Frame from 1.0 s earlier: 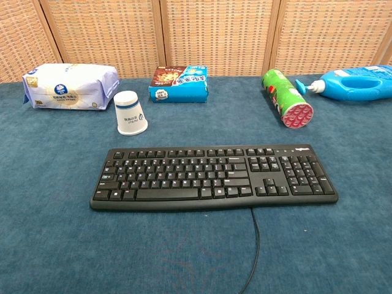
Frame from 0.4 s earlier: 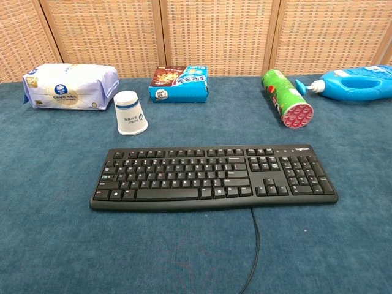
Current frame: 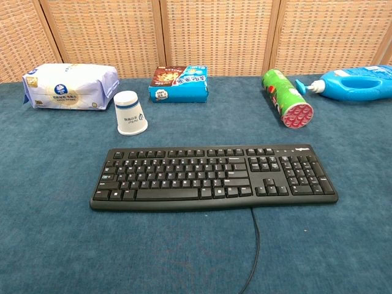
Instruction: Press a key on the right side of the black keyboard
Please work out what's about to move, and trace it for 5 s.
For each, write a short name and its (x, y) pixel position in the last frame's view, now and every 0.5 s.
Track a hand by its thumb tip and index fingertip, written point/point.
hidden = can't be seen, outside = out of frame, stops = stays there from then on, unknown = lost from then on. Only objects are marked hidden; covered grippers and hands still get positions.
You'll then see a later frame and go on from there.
white and black robot hand: outside outside (391, 121)/(379, 82) (388, 177)/(347, 143) (367, 196)/(326, 165) (357, 202)/(317, 173) (352, 201)/(314, 174) (351, 205)/(314, 179) (351, 207)/(314, 181) (352, 202)/(315, 176) (360, 179)/(322, 151)

